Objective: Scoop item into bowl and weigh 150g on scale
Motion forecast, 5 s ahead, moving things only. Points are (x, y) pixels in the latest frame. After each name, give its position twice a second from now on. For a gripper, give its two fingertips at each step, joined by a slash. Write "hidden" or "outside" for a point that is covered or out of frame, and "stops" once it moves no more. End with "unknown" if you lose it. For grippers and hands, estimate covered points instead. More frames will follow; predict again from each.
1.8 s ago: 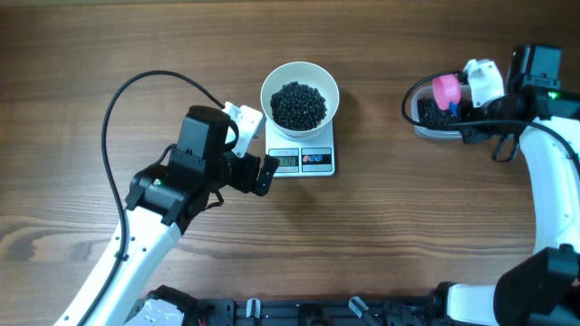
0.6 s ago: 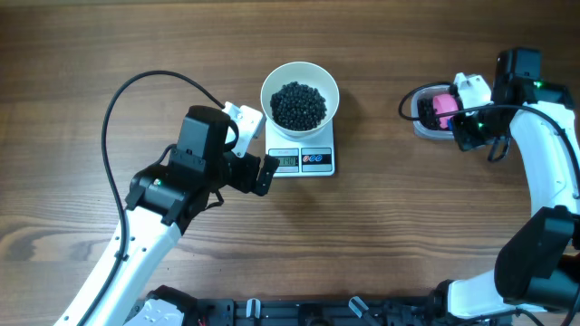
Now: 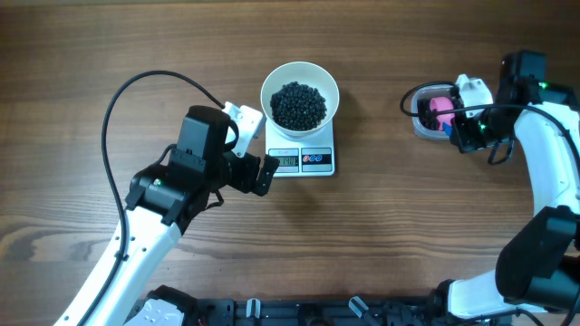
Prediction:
pink scoop with blue handle: (443, 114) (436, 115) (441, 115) (447, 114) (453, 106) (449, 90) (417, 61) (343, 64) (322, 69) (308, 73) (304, 81)
robot's right gripper: (453, 140)/(457, 139) (446, 139)/(449, 139) (455, 139)/(458, 139) (462, 136)/(465, 136) (465, 130)/(467, 130) (461, 118)/(463, 119) (432, 90)/(433, 91) (368, 93)/(369, 92) (340, 95)/(342, 94) (335, 100)/(337, 98) (332, 105)/(334, 102)

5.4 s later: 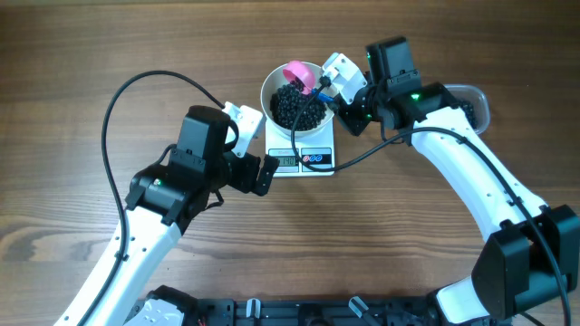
pink scoop with blue handle: (304, 81) (305, 80) (306, 80) (307, 80) (304, 81) (299, 81) (298, 80) (335, 79) (395, 80) (455, 81) (481, 97)
robot's right gripper: (332, 104)/(335, 102) (332, 104)/(335, 102) (333, 105)/(335, 102) (337, 102)/(339, 99) (330, 106)/(332, 103) (325, 107)/(327, 105) (323, 105)/(325, 103) (342, 95)/(345, 93) (409, 95)/(412, 94) (467, 112)/(471, 111) (495, 124)/(500, 122)

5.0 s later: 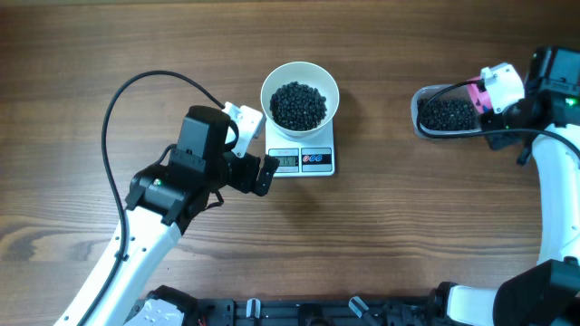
pink scoop with blue handle: (481, 97) hidden (333, 38) (313, 62) (304, 78) (307, 82) (305, 88) (301, 95) (300, 99) (308, 95) (311, 88)
robot's right gripper: (495, 124)/(500, 122) (495, 109)/(499, 107) (396, 64)/(399, 62) (335, 100)/(337, 98) (331, 106)/(334, 103) (335, 104)/(337, 101) (335, 110)/(337, 108) (331, 118)/(334, 116) (324, 122)/(327, 120) (327, 118)/(330, 116) (331, 110)/(334, 109)

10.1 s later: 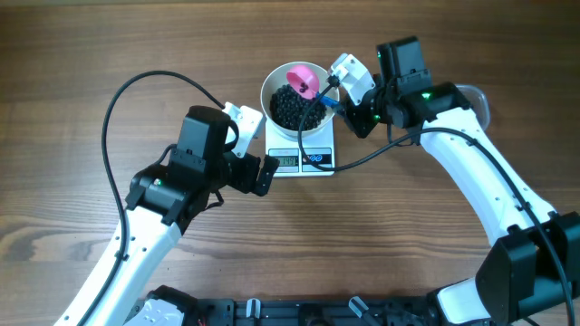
robot's right gripper: (337, 109)/(339, 106) (333, 107)/(335, 105) (335, 108)/(337, 105) (331, 107)/(333, 104) (330, 105)/(333, 102) (330, 105)/(333, 102) (330, 104)/(333, 102) (329, 109)/(331, 107) stops

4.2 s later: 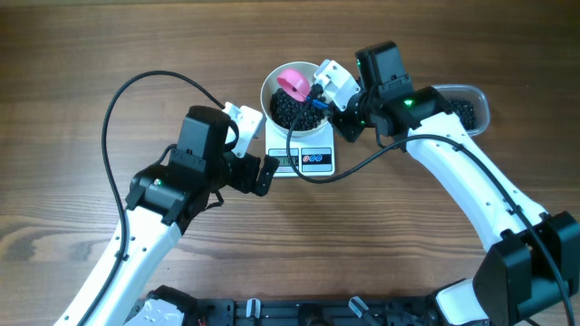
pink scoop with blue handle: (300, 89) (300, 89) (299, 89) (306, 77) (361, 62) (432, 49) (463, 44) (469, 44) (460, 43) (442, 38) (439, 37)
robot's right gripper: (328, 111)/(330, 108) (325, 112)/(328, 109) (325, 112)/(328, 109) (326, 103)/(329, 102) (372, 77)/(375, 76) (448, 77)/(451, 77) (469, 79)/(473, 80) (469, 79)/(473, 80) (462, 77)/(466, 78) (449, 74)/(452, 75) (443, 72)/(446, 72)

